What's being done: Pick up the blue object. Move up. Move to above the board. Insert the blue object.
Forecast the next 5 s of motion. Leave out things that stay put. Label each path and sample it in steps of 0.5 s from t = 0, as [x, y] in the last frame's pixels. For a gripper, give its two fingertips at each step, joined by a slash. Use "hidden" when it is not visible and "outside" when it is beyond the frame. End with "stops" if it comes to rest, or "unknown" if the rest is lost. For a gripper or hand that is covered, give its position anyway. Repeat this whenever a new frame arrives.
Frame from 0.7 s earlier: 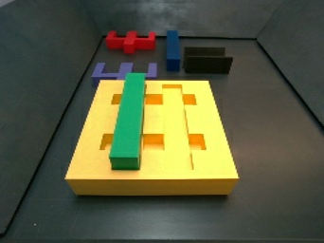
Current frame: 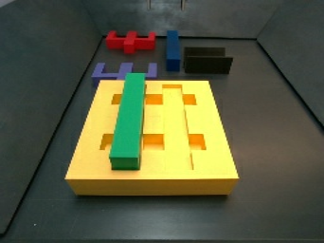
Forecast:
long blue block: [173, 50] [173, 50] [173, 50] [173, 50] [173, 50] [172, 50] [170, 49] [167, 48] [167, 42] [168, 15] hidden
robot gripper: [149, 9]/[183, 10] [155, 21]/[186, 22] [160, 33]/[189, 34] [158, 41]/[187, 42] [157, 48]/[186, 49] [161, 48]/[182, 48] [162, 47]/[177, 47] [159, 47]/[174, 47] [159, 40]/[174, 40] outside outside

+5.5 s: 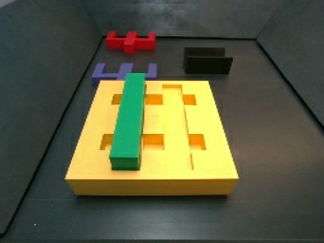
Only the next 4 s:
long blue block: hidden hidden hidden hidden [175, 39] [181, 81] [181, 107] [178, 116] [177, 120]
robot gripper: outside outside outside outside [153, 29]/[192, 28] [161, 73]/[196, 74] [165, 101]/[195, 102] [163, 111]/[191, 113] [163, 116]/[190, 116]

